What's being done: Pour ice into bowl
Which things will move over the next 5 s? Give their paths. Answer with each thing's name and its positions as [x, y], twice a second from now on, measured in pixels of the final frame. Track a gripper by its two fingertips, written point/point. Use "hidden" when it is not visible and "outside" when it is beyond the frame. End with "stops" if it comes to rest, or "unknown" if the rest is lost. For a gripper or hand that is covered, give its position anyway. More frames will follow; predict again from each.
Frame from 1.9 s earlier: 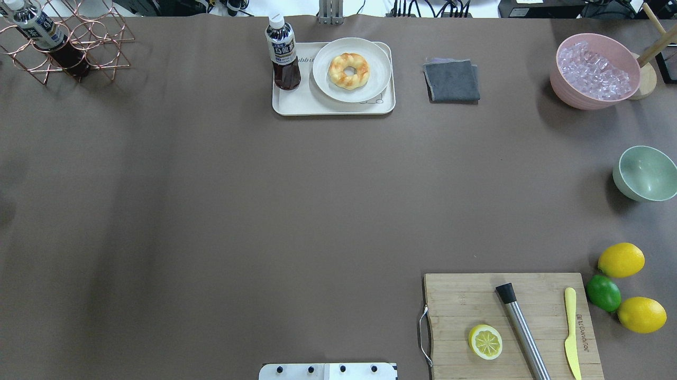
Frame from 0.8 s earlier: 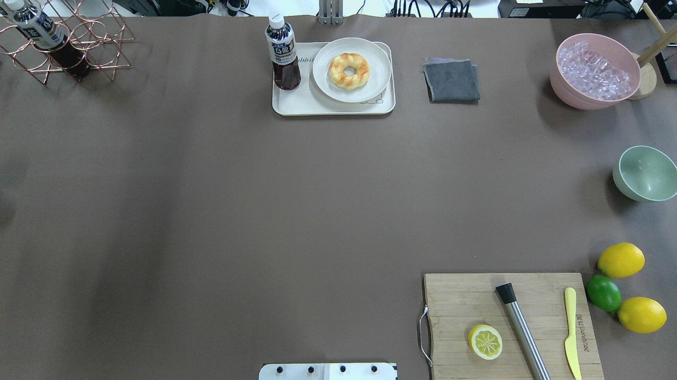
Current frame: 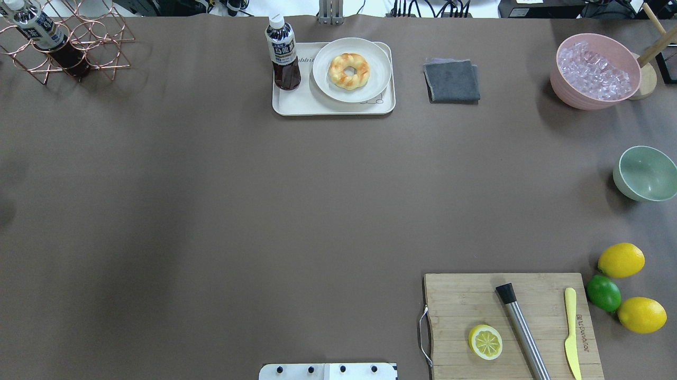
green bowl: [646, 173] [646, 173] [646, 173] [646, 173] [640, 166] [631, 157] [619, 145] [595, 114] [547, 84] [476, 76] [394, 86]
robot's right gripper: [673, 149]/outside [652, 150]/outside [642, 155]/[675, 150] [636, 159]/[665, 154] [644, 160]/[648, 160] [642, 159]/[644, 158] [631, 144]/[633, 144] [612, 113]/[614, 113] [574, 83]/[576, 83] [501, 76]/[504, 76] [423, 85]/[425, 85]

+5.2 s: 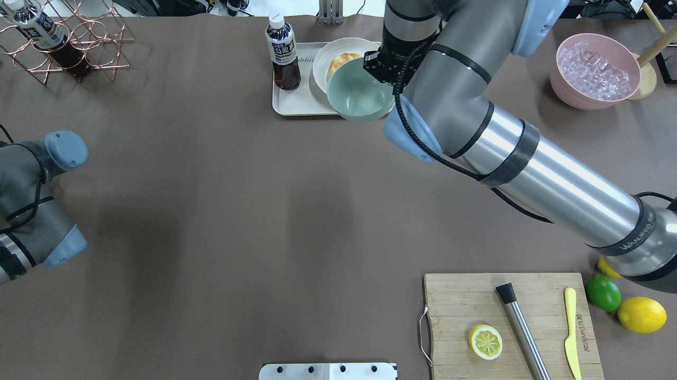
green bowl: [362, 90] [271, 117] [228, 156] [221, 185] [227, 197] stops
robot's left gripper: outside outside outside outside outside outside [6, 167]/[21, 144] [56, 152]/[74, 126] [126, 150]/[146, 123] [177, 147]/[195, 117] [219, 149]/[232, 119]
robot's right gripper: [389, 93]/[392, 93] [308, 119]/[310, 119] [262, 156]/[264, 156] [248, 184]/[250, 184] [255, 198]/[257, 198] [246, 186]/[267, 186] [254, 131]/[299, 131] [364, 74]/[407, 69] [520, 64]/[556, 57] [630, 83]/[665, 75] outside

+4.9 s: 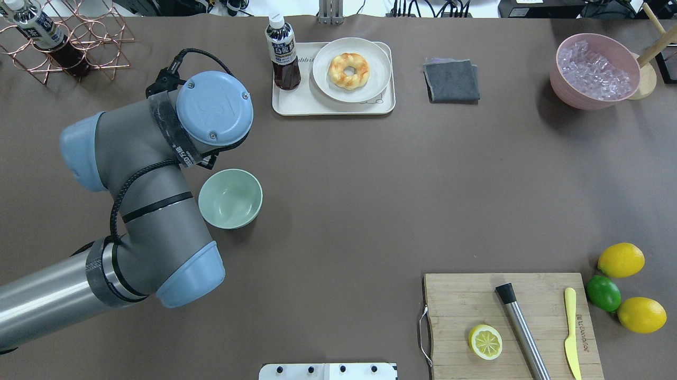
light blue cup: hidden [262, 149] [269, 155] [260, 157] [250, 158] [257, 166] [259, 156] [247, 151] [242, 147] [238, 141] [193, 115]
robot's left gripper: [214, 147]/[228, 117] [252, 163]/[262, 133] [269, 171]/[275, 140] [255, 175]/[257, 145] [255, 174]/[253, 144] [264, 181]/[258, 151] [270, 171]/[261, 142] [258, 162]/[245, 133] [254, 159]/[240, 131] [252, 152]/[237, 124] [207, 130]/[194, 101]
robot's right gripper: [675, 96]/outside outside outside stops

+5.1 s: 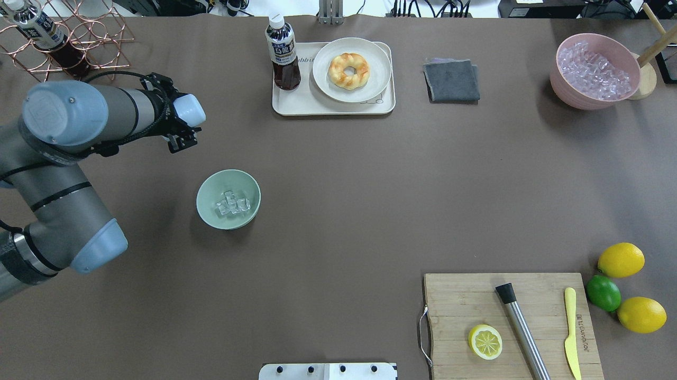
light blue cup: [186, 112] [80, 103] [20, 121] hidden hidden hidden hidden hidden hidden hidden hidden
robot's left gripper: [197, 129]/[185, 99] [85, 121]/[81, 90] outside outside outside outside outside outside outside outside outside
robot's right gripper: [676, 108]/outside outside outside outside [622, 93]/[663, 94] [478, 97]/[519, 101] [361, 126]/[402, 131] [288, 150]/[329, 153] [252, 171]/[293, 172] [234, 190]/[275, 189] [236, 195]/[273, 194]

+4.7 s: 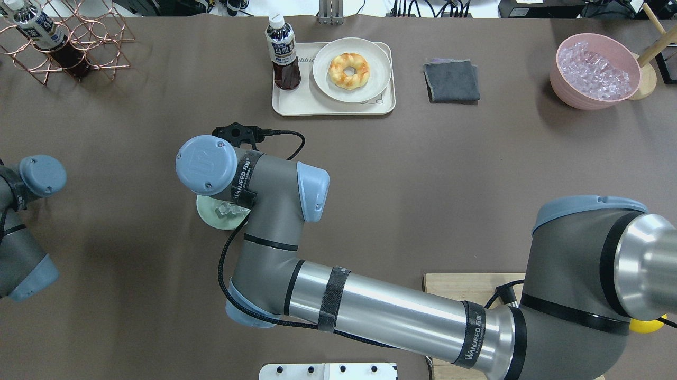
green bowl: [228, 199] [228, 199] [228, 189] [228, 177] [273, 150] [370, 129] [485, 120] [582, 127] [636, 139] [656, 153] [665, 167]
clear ice cubes: [233, 204] [233, 204] [233, 194] [233, 185] [276, 158] [367, 139] [477, 130] [571, 136] [624, 147] [645, 161] [654, 175]
robot's right gripper: [235, 194]/[274, 192] [239, 196]/[270, 195] [250, 199]/[252, 199] [252, 182]/[254, 182] [294, 146]/[296, 146] [388, 123]/[390, 122] [502, 113]/[504, 113] [598, 124]/[600, 123] [652, 131]/[653, 131] [666, 144]/[668, 143] [674, 159]/[676, 158]

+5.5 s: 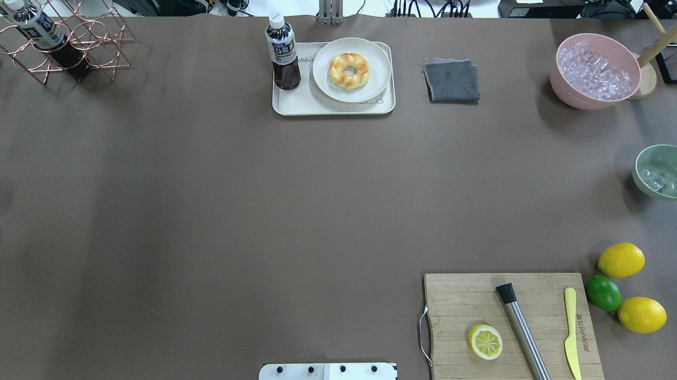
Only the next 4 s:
robot's right gripper: [676, 163]/outside [674, 167]/outside [675, 157]/outside outside outside outside outside stops

